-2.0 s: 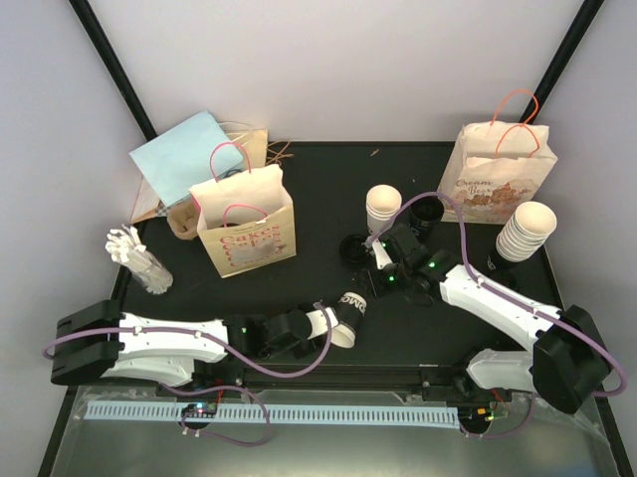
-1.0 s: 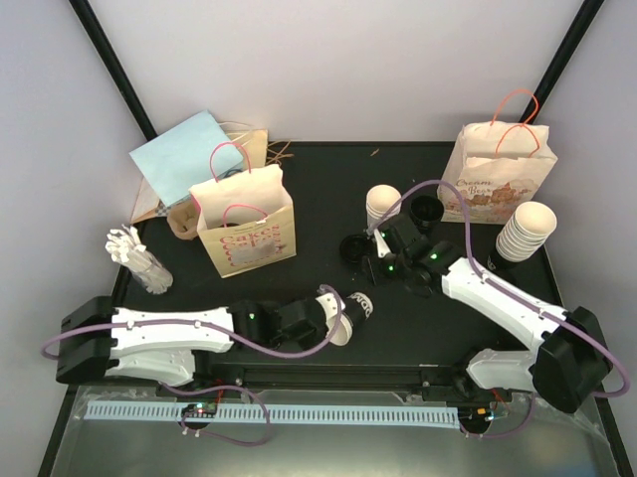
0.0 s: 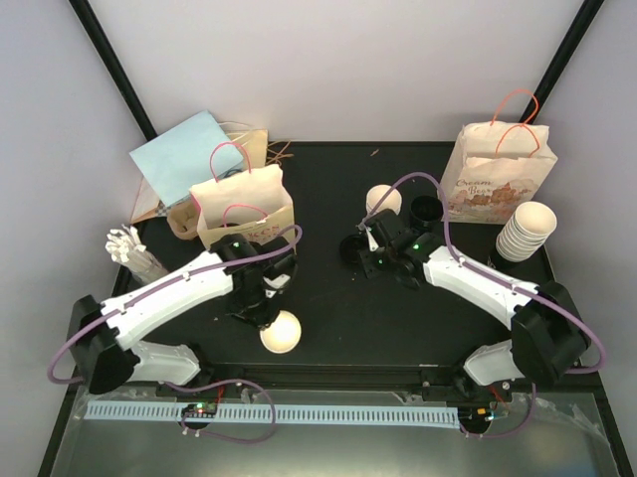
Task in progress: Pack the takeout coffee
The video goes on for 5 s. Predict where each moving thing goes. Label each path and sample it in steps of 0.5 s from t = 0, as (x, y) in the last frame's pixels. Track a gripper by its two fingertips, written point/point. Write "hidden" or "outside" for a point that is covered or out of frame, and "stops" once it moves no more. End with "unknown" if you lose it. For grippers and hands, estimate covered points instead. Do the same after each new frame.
black plastic lid: (355, 249) (355, 249) (355, 249) (355, 249) (346, 236) (339, 227) (339, 227) (338, 227) (326, 230) (318, 235) (327, 229)
left gripper: (268, 317)/(272, 323) (269, 319)/(275, 326) (279, 302)/(272, 316) (256, 284)/(251, 298) (257, 284)/(252, 299) stops
right gripper: (358, 254)/(362, 263) (357, 255)/(361, 264) (355, 254)/(359, 263) (346, 242)/(351, 252) (338, 235)/(342, 245) (332, 231)/(337, 240) (332, 231)/(337, 240) (331, 231)/(336, 240) (320, 233)/(325, 242) (314, 236)/(319, 245) (321, 232)/(326, 241)

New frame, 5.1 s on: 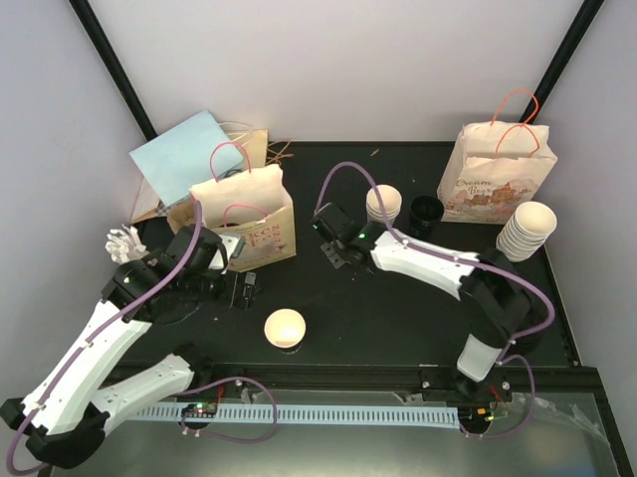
black plastic lid: (329, 228) (325, 230) (318, 233) (314, 234) (314, 234) (315, 232) stops
right gripper: (322, 231)/(327, 240) (319, 232)/(324, 241) (313, 235)/(318, 244) (311, 236)/(316, 244) (311, 236)/(316, 244) (311, 234)/(316, 243) stops

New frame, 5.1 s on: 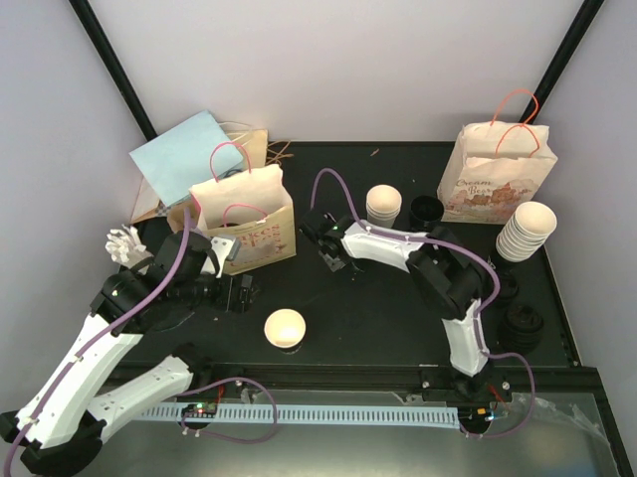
black plastic lid: (317, 227) (338, 219) (336, 230) (327, 250) (326, 256) (325, 260) (323, 261) (322, 261) (321, 262) (319, 262) (315, 263)
left gripper: (260, 286)/(254, 302) (266, 284)/(262, 298) (286, 275)/(279, 285) (271, 241)/(290, 288) (293, 245)/(309, 294) (309, 247)/(323, 296) (314, 242)/(329, 290) (317, 244)/(330, 287) (317, 246)/(328, 286) (316, 246)/(326, 286) (312, 247)/(322, 287)
right gripper: (312, 230)/(317, 238) (330, 225)/(335, 234) (325, 238)/(327, 243) (321, 256)/(322, 261) (321, 260)/(322, 265) (321, 264)/(322, 269) stops

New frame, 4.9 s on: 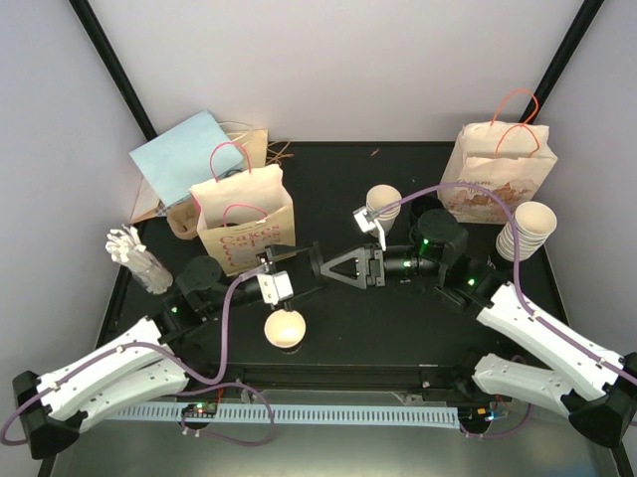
black plastic lid: (317, 262) (296, 269) (275, 274) (268, 294) (271, 322) (281, 326) stops
left gripper: (315, 246)/(324, 286) (294, 253)/(304, 289) (273, 260)/(283, 292) (271, 281)/(271, 311) (283, 310)/(264, 339) (295, 314)/(272, 340) (301, 315)/(271, 335) stops
right gripper: (320, 266)/(320, 271) (332, 268)/(333, 273) (336, 278)/(337, 282) (335, 285)/(336, 290) (335, 290)/(337, 294) stops

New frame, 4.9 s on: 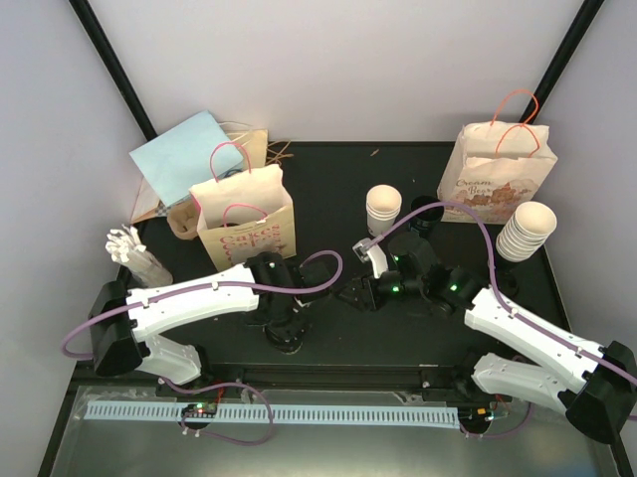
left gripper: (304, 319)/(269, 333) (304, 319)/(268, 333) (305, 320)/(268, 332) (307, 320)/(272, 333) (289, 314)/(269, 332) (257, 308)/(253, 327) (260, 312)/(255, 325) (264, 313)/(261, 327) stops
right gripper: (333, 291)/(335, 295) (333, 291)/(335, 295) (333, 291)/(335, 295) (333, 293)/(335, 297) (326, 300)/(329, 305) (308, 314)/(311, 324) (281, 322)/(287, 341) (272, 323)/(281, 345) stops

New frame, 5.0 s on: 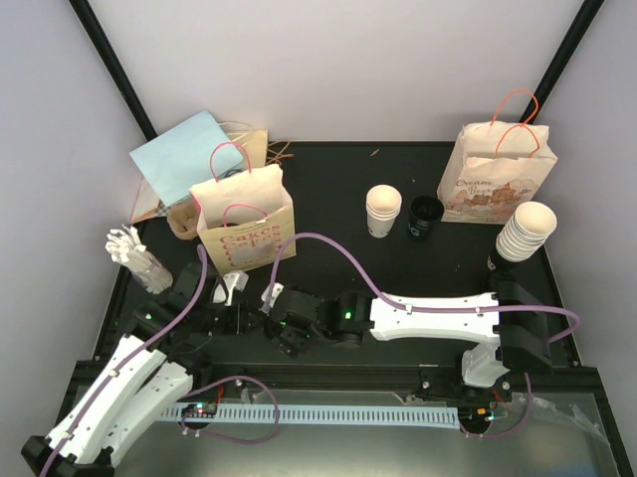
left gripper: (266, 313)/(263, 328) (268, 313)/(265, 329) (271, 313)/(268, 331) (276, 314)/(273, 333) (278, 314)/(275, 334) (279, 314)/(276, 334) (280, 314)/(277, 334) (280, 315)/(277, 335) (283, 316)/(280, 336) (288, 317)/(285, 336) (296, 312)/(293, 332)
right gripper: (270, 322)/(279, 344) (269, 322)/(278, 343) (269, 321)/(278, 342) (271, 320)/(279, 342) (274, 318)/(282, 341) (273, 318)/(281, 341) (274, 318)/(282, 341) (275, 318)/(283, 341) (278, 318)/(286, 340) (283, 318)/(291, 340) (291, 316)/(299, 338)

